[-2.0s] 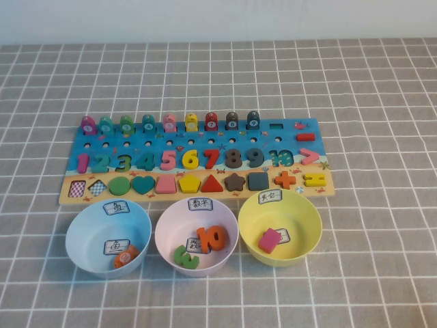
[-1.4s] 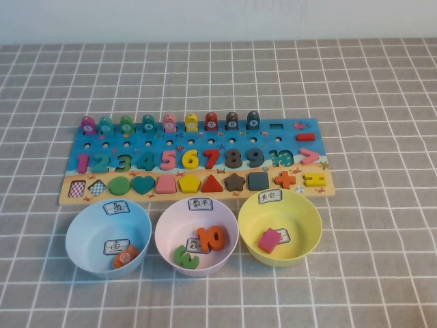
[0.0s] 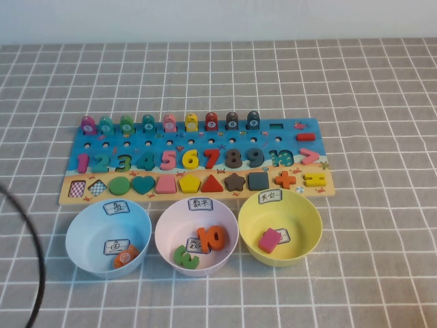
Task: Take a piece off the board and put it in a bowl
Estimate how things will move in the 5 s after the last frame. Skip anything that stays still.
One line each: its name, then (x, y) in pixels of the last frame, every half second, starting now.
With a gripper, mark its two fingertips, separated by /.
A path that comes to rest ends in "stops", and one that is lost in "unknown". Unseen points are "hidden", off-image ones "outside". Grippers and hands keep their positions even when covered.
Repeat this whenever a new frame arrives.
robot's left gripper: outside (22, 128)/(22, 128) (68, 89)/(68, 89) (72, 108)/(92, 109) (72, 117)/(94, 118) (80, 116)/(102, 116) (78, 120)/(100, 120) (79, 119)/(101, 119) (81, 122)/(102, 123) (84, 125)/(99, 125) (84, 121)/(99, 121)

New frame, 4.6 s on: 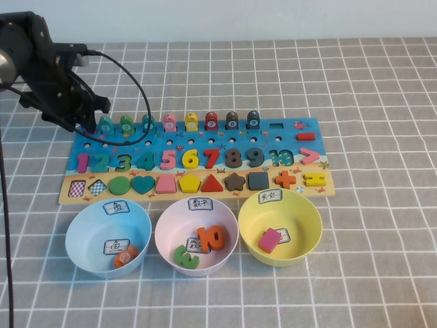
robot's left gripper: (84, 125)/(99, 125) (84, 120)/(99, 121) (84, 126)/(99, 126) (84, 118)/(99, 118) (88, 111)/(103, 111) (88, 109)/(103, 109) (89, 116)/(104, 116) (88, 115)/(102, 115) (89, 117)/(103, 117) (89, 116)/(103, 116) (90, 120)/(104, 120)

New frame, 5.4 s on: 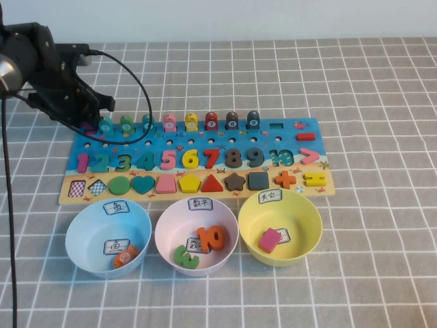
purple fish peg piece: (88, 124) (88, 124) (89, 124) (81, 109) (56, 86) (60, 168) hidden hidden (124, 247) (119, 246) (119, 246)
robot's left gripper: (90, 120)/(104, 120) (90, 120)/(104, 120) (92, 120)/(102, 120) (85, 108)/(95, 108) (60, 82)/(72, 83) (46, 147)/(60, 149) (98, 232)/(109, 237) (118, 234)/(128, 241) (123, 224)/(142, 234) (97, 178)/(100, 179) (32, 243)/(32, 243)

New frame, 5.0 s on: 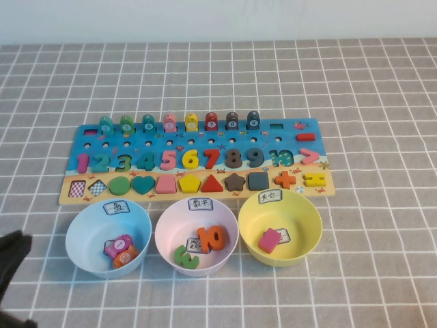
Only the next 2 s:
robot's left gripper: (32, 243)/(32, 243) (25, 251)/(25, 251) outside outside outside

